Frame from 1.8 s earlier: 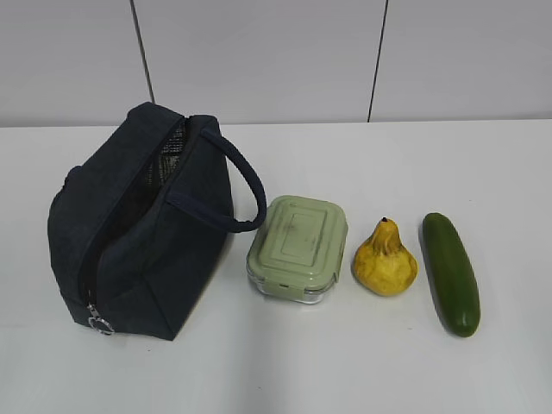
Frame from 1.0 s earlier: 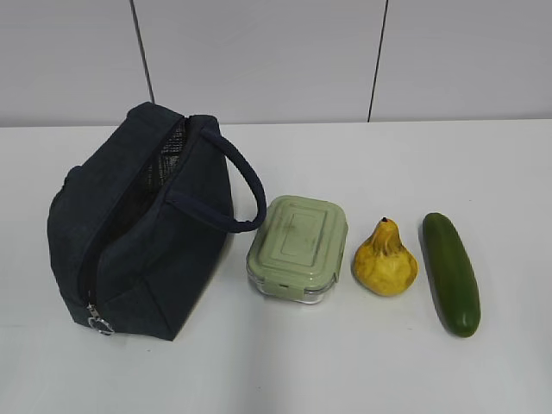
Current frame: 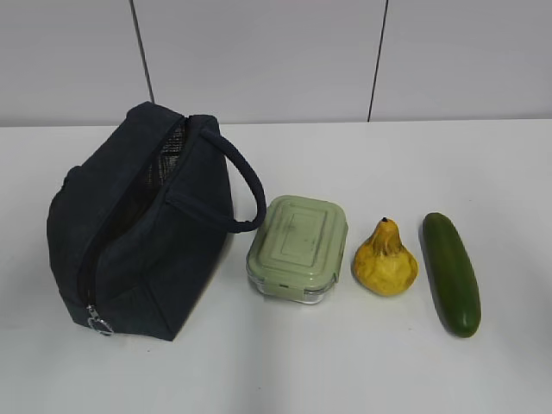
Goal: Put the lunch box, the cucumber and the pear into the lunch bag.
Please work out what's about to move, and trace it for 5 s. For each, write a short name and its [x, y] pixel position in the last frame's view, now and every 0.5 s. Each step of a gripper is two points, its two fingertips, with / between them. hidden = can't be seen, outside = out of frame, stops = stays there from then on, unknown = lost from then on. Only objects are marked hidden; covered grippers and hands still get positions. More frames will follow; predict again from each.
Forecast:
dark blue lunch bag: [143, 226] [143, 226] [143, 226] [145, 224] [149, 217] stops
green cucumber: [451, 273] [451, 273] [451, 273] [451, 273] [451, 273] [452, 275] [458, 260] [335, 113] [158, 99] hidden hidden
robot's left gripper: outside [44, 148]/[68, 141] [57, 188]/[80, 191] [89, 211]/[90, 211] [93, 200]/[94, 200] [94, 197]/[94, 197] [94, 197]/[94, 197] [96, 195]/[96, 195] stops
robot's right gripper: outside outside [513, 243]/[540, 247] [498, 236]/[524, 239] [444, 226]/[481, 227] [432, 241]/[470, 240] [430, 273]/[462, 272] [320, 97]/[353, 97] [98, 69]/[137, 76] [125, 158]/[168, 153] [184, 97]/[233, 83]

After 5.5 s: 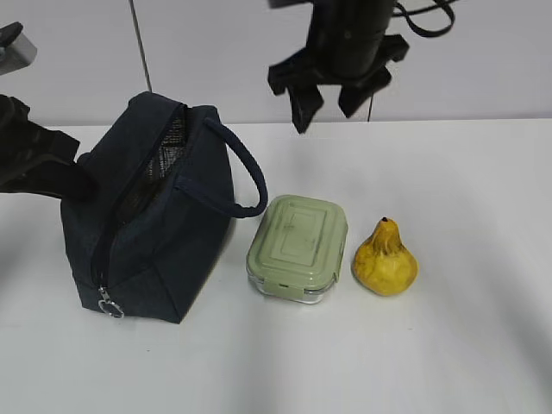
yellow pear: [385, 260] [385, 260] [385, 260] [388, 236] [241, 135] [168, 138] [142, 152] [143, 170] hidden hidden hidden
robot's right gripper: [292, 125]/[332, 112] [354, 205]/[394, 188] [352, 249]/[389, 233] [373, 240]/[386, 234] [239, 86]/[254, 83] [153, 122]/[168, 119] [108, 68]/[124, 66] [155, 158]/[169, 153] [128, 126]/[175, 111] [282, 182]/[318, 178] [336, 197]/[363, 213]

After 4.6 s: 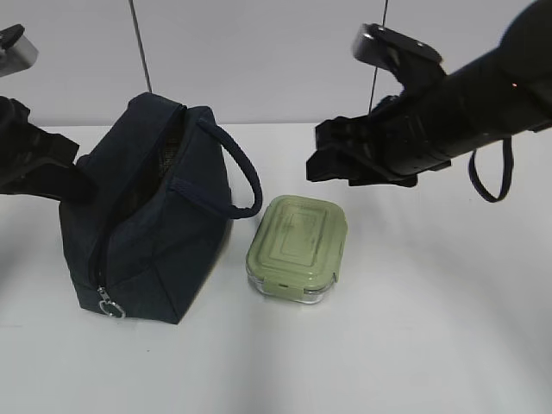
green-lidded lunch box: [298, 248] [298, 248] [298, 248] [298, 248] [298, 248] [298, 248] [298, 248] [298, 247] [238, 134] [146, 73] [162, 147]
robot's right gripper: [304, 179]/[340, 183] [343, 218]/[369, 235] [327, 238]/[342, 262] [326, 228]/[345, 253] [329, 227]/[351, 253] [325, 230]/[347, 255] [305, 236]/[327, 259] [306, 238]/[321, 253] [327, 108]/[345, 114] [142, 47]/[170, 49] [188, 152]/[210, 142]

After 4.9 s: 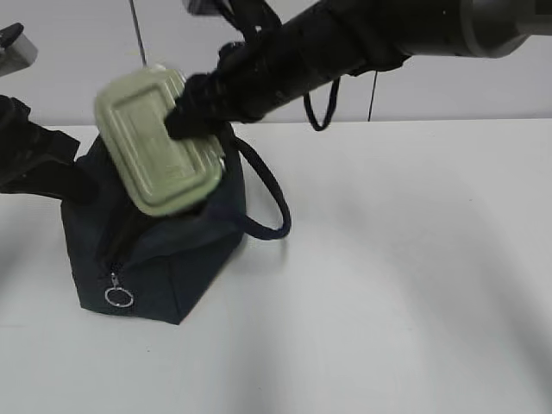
dark blue lunch bag: [154, 217] [160, 212] [161, 211] [159, 212] [156, 213] [189, 219] [240, 228] [278, 236] [282, 238] stops
green-lidded lunch box: [160, 140] [176, 186] [186, 190] [181, 197] [177, 203] hidden hidden hidden hidden hidden hidden
robot's left gripper: [99, 196]/[99, 196] [101, 190]/[101, 190] [102, 189]/[102, 189] [102, 191]/[102, 191] [102, 191]/[102, 191] [110, 194]/[110, 194] [198, 193]/[198, 193] [193, 188]/[220, 189] [169, 160]/[197, 168] [139, 184]/[167, 196] [139, 183]/[167, 194]
robot's right gripper: [169, 131]/[193, 123] [181, 185]/[205, 174] [186, 191]/[215, 179] [160, 123]/[202, 109] [192, 168]/[235, 157] [218, 186]/[219, 186] [324, 189]/[326, 188] [265, 173]/[312, 160] [278, 152]/[326, 135] [229, 374]/[284, 311] [211, 397]/[256, 356]

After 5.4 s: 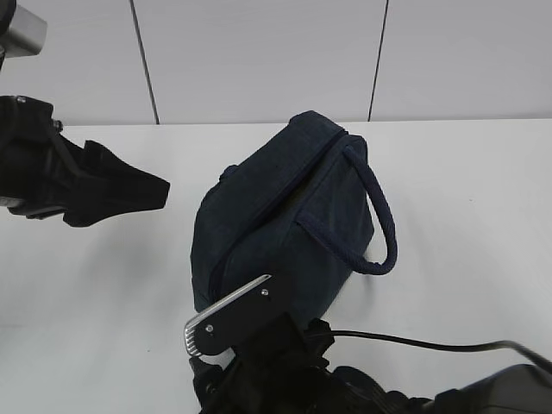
robot's left gripper: [139, 182]/[167, 193] [140, 181]/[169, 191] [141, 183]/[169, 194] [142, 184]/[169, 194] [142, 184]/[169, 194] [142, 184]/[169, 194] [144, 185]/[166, 193] [146, 182]/[164, 193] [183, 215]/[199, 236] [223, 254]/[228, 261] [226, 280]/[226, 280]
robot's right gripper: [197, 386]/[237, 354] [192, 372]/[216, 354] [215, 354]/[215, 354] [210, 356]/[220, 350] [205, 346]/[206, 345] [214, 359]/[215, 359] [207, 323]/[208, 322] [211, 270]/[212, 270] [201, 203]/[202, 203] [197, 210]/[197, 209] [232, 153]/[233, 152]

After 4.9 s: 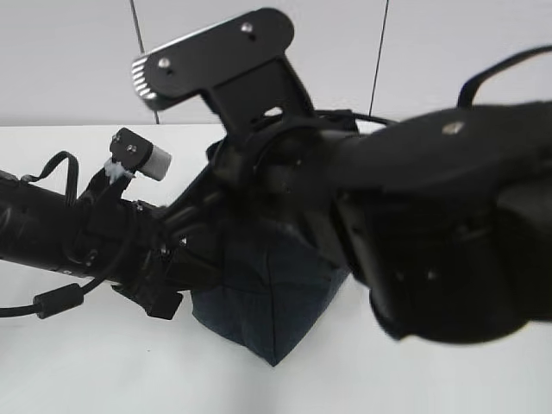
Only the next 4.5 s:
dark blue lunch bag: [281, 236] [279, 242] [280, 244] [282, 246] [280, 246] [279, 246] [277, 240] [268, 232] [264, 230] [261, 230]
robot's left gripper: [226, 279]/[227, 279] [220, 292]/[221, 292] [222, 287]/[222, 288] [192, 236]/[213, 254] [254, 120]/[278, 122] [306, 129]/[330, 131] [314, 138]/[315, 138] [310, 123]/[312, 123] [292, 123]/[315, 127] [187, 97]/[207, 103]
robot's right gripper: [216, 171]/[217, 171] [335, 86]/[335, 86] [371, 169]/[371, 169] [370, 133]/[371, 133] [358, 127]/[358, 127] [356, 130]/[356, 130] [365, 135]/[365, 135] [359, 174]/[359, 174] [348, 121]/[372, 130] [401, 118]/[429, 119]

